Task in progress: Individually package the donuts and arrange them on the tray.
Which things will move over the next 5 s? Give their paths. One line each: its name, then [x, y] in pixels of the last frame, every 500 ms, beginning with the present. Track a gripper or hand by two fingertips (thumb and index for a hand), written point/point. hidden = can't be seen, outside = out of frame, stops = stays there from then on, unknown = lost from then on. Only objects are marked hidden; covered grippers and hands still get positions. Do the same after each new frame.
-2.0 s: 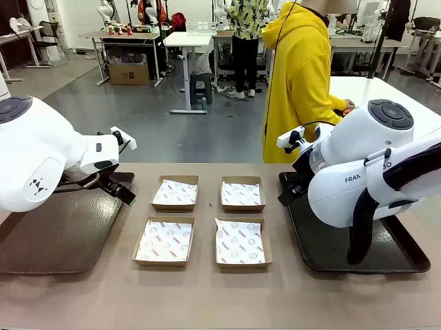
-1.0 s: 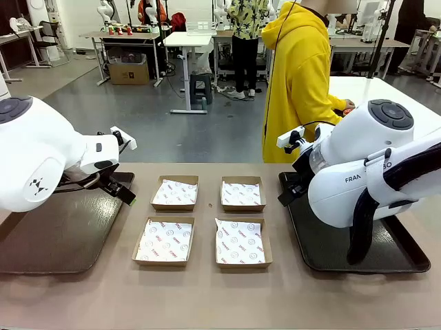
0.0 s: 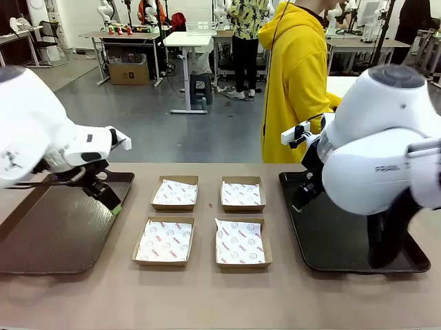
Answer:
yellow sprinkled donut: hidden [338, 106] [322, 108] [283, 105] [239, 102] [221, 107] [209, 114] [196, 118] [189, 124] [189, 124] [198, 119]
red glazed donut: hidden [340, 98] [333, 101] [302, 103] [264, 104] [250, 109] [241, 116] [232, 120] [225, 126] [225, 125] [232, 120]
chocolate donut with pink and white sprinkles: hidden hidden [339, 117] [298, 114] [247, 111] [223, 116] [207, 125] [194, 131] [186, 139] [187, 139] [198, 132]
chocolate donut with golden topping: hidden hidden hidden hidden [263, 112] [252, 119] [239, 128] [229, 135] [224, 142] [225, 141] [233, 134]
small black serving tray: hidden [348, 107] [338, 112] [300, 112] [256, 111] [236, 117] [223, 125] [210, 131] [204, 138] [205, 137] [214, 131]
hand on the left: outside outside [316, 117]/[310, 123] [273, 111]/[268, 118] [219, 105]/[216, 111] [196, 108]/[193, 114] [180, 115]/[177, 120] [164, 121]/[160, 126] [156, 128]/[151, 133] [156, 128]/[152, 133] [168, 123]/[163, 128]
hand on the right: outside [338, 91]/[346, 91] [342, 96]/[351, 98] [318, 102]/[325, 105] [286, 107]/[291, 112] [275, 115]/[280, 120] [268, 123]/[273, 128] [261, 128]/[267, 133] [256, 134]/[262, 138] [256, 132]/[261, 136] [261, 128]/[266, 131]
robot's left gripper: [118, 211]/[96, 194] [81, 204]/[58, 184] [87, 208]/[64, 190] [90, 171]/[77, 184] [40, 133]/[49, 169] outside/[7, 194] outside outside stops
robot's right gripper: [321, 189]/[296, 207] [358, 199]/[332, 225] [351, 200]/[325, 223] [342, 197]/[325, 192] [377, 196]/[392, 165] [417, 205]/[435, 171] [435, 207]/outside stops

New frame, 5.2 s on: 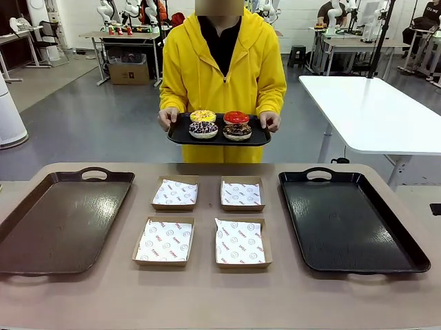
robot's left gripper: outside [67, 106]/[49, 136] [124, 137]/[93, 148] [149, 163]/[119, 166] [167, 183]/[138, 184] [168, 187]/[139, 187] [168, 187]/[139, 187] [169, 187]/[141, 187] [163, 194]/[147, 194] [165, 193]/[152, 193] [159, 192]/[158, 192]

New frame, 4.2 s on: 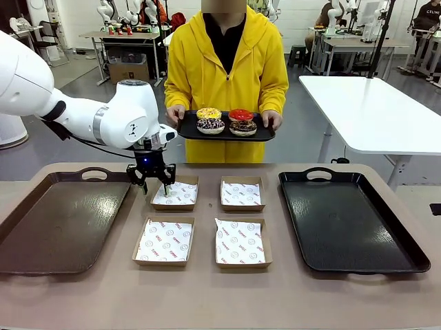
paper-lined cardboard box: [175, 192] [176, 192] [177, 192] [175, 172] [173, 157] [173, 153] [173, 153] [173, 153] [173, 157] [173, 155] [167, 155]
yellow sprinkled donut: [209, 115] [209, 115] [209, 115] [209, 114] [210, 113] [212, 114] [206, 101] [191, 126] [177, 155] [178, 153] [173, 154]
chocolate donut with pink and white sprinkles: [210, 126] [210, 126] [210, 126] [210, 125] [212, 126] [214, 128] [216, 128] [216, 129] [218, 131] [214, 132] [206, 134]
hand on the left: [181, 118]/[177, 123] [181, 118]/[177, 123] [181, 118]/[177, 123] [181, 117]/[177, 123] [184, 114]/[177, 121] [207, 112]/[202, 117] [213, 97]/[209, 101] [204, 120]/[196, 123] [194, 151]/[185, 157] [183, 113]/[178, 118] [175, 125]/[171, 131]
hand on the right: [266, 126]/[272, 129] [267, 126]/[272, 128] [268, 125]/[273, 128] [268, 122]/[273, 127] [271, 121]/[276, 126] [273, 123]/[278, 127] [274, 123]/[279, 127] [273, 123]/[278, 127] [274, 122]/[279, 126] [272, 126]/[276, 129] [265, 128]/[269, 132]
robot's left gripper: [160, 194]/[153, 194] [162, 193]/[154, 193] [159, 191]/[158, 191] [157, 170]/[156, 170] [152, 146]/[151, 146] stops

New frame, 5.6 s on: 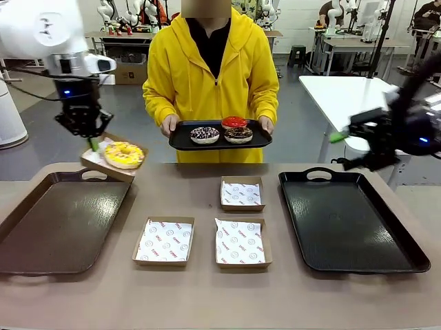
paper-lined cardboard box: [114, 157] [79, 171] [78, 173] [77, 175] [77, 179] [81, 183] [81, 182] [83, 184] [86, 187] [89, 188] [92, 188]
yellow sprinkled donut: [124, 155] [90, 169] [89, 171] [88, 174] [88, 177] [92, 182] [91, 181] [93, 183] [95, 185] [98, 186] [101, 186]
chocolate donut with pink and white sprinkles: [205, 135] [207, 134] [209, 132] [211, 130] stops
small black serving tray: [220, 135] [223, 134] [225, 132] [226, 130] stops
hand on the left: [172, 129]/[169, 135] [176, 129]/[172, 135] [178, 126]/[174, 132] [180, 124]/[176, 130] stops
hand on the right: [265, 129]/[269, 133] [269, 128]/[273, 133] [270, 127]/[274, 131] [271, 125]/[276, 129] [272, 124]/[277, 128] outside outside outside outside outside outside
robot's left gripper: [96, 149]/[95, 149] [60, 164]/[59, 164] [55, 166]/[55, 166] [56, 166]/[55, 166] [58, 172]/[57, 172] [63, 177]/[62, 177] [62, 175]/[61, 175] [62, 175]/[61, 175] [64, 180]/[64, 180] [71, 181]/[71, 181] [73, 183]/[73, 183]
robot's right gripper: [345, 168]/[331, 142] [297, 163]/[275, 146] [290, 163]/[267, 148] [291, 163]/[268, 148] [287, 171]/[259, 164] [283, 177]/[254, 176] [275, 190]/[248, 189] [276, 188]/[249, 188] [276, 188]/[249, 188] [277, 192]/[250, 191] [277, 193]/[250, 192]

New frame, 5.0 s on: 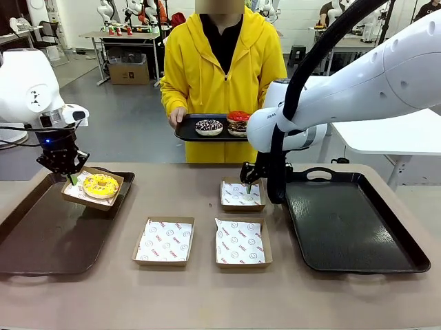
paper-lined cardboard box: [243, 193] [243, 193] [243, 193] [243, 193] [243, 194] [242, 190] [242, 175] [245, 156] [246, 145] stops
red glazed donut: [239, 118] [239, 118] [239, 118] [238, 117] [238, 117] [238, 116] [238, 117] [237, 119] [235, 114] [234, 115] [241, 136]
hand on the left: [179, 121]/[176, 127] [179, 121]/[176, 127] [180, 121]/[176, 127] [180, 121]/[176, 127] [179, 121]/[176, 127] [180, 119]/[175, 126] [198, 118]/[192, 126] [228, 118]/[222, 124] [244, 112]/[239, 119] [244, 110]/[239, 119] [248, 124]/[245, 135]
robot's left gripper: [73, 183]/[73, 183] [75, 184]/[74, 184] [89, 179]/[67, 180] [91, 178]/[64, 179] [92, 177]/[63, 179] [94, 171]/[67, 177] [49, 146]/[31, 168] outside outside stops
robot's right gripper: [277, 193]/[250, 192] [276, 193]/[249, 192] [270, 195]/[254, 194] [267, 197]/[256, 197] [262, 197]/[261, 197] [261, 194]/[260, 194] [269, 168]/[268, 168] [271, 145]/[270, 145] stops

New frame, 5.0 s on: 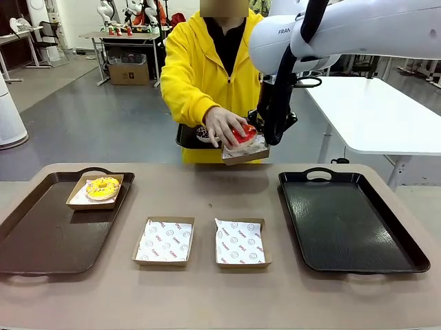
paper-lined cardboard box: [245, 146] [245, 146] [245, 146] [245, 146] [256, 144] [317, 152] [345, 162] [338, 165] [332, 168] stops
red glazed donut: [241, 136] [245, 143] [245, 144] [245, 144] [252, 144] [311, 154] [338, 166] [332, 168] [326, 171] stops
chocolate donut with pink and white sprinkles: [209, 134] [212, 133] [207, 133] [196, 133] [192, 135] [195, 135] [202, 133] [205, 132] [208, 132] stops
chocolate donut with golden topping: hidden [245, 133] [239, 133] [229, 133] [225, 135] [229, 135] [236, 133] [239, 133] [241, 133] stops
small black serving tray: [225, 132] [227, 133] [223, 133] [212, 133] [208, 135] [211, 135] [219, 133] [222, 133] [224, 132] stops
hand on the left: [248, 124]/[245, 135] [215, 114]/[210, 124] [174, 124]/[172, 134] [166, 126]/[162, 131] [162, 130]/[158, 135] [165, 129]/[161, 135] [173, 127]/[169, 132] [176, 126]/[172, 131] [179, 125]/[175, 130] stops
hand on the right: outside outside outside [258, 124]/[263, 130] [254, 126]/[260, 131] [257, 129]/[262, 134] [264, 129]/[269, 133] [267, 129]/[272, 133] [269, 129]/[274, 133] stops
robot's left gripper: outside outside outside outside outside [23, 146]/[1, 173] [83, 167]/[50, 181] [115, 196]/[81, 200] [136, 209]/[103, 208] [151, 227]/[118, 223] [156, 233]/[123, 228]
robot's right gripper: [268, 145]/[268, 145] [268, 145]/[268, 145] [268, 145]/[268, 145] [268, 145]/[268, 145] [279, 142]/[278, 142] [344, 146]/[343, 146] [368, 159]/[367, 159] [354, 167]/[353, 167] stops

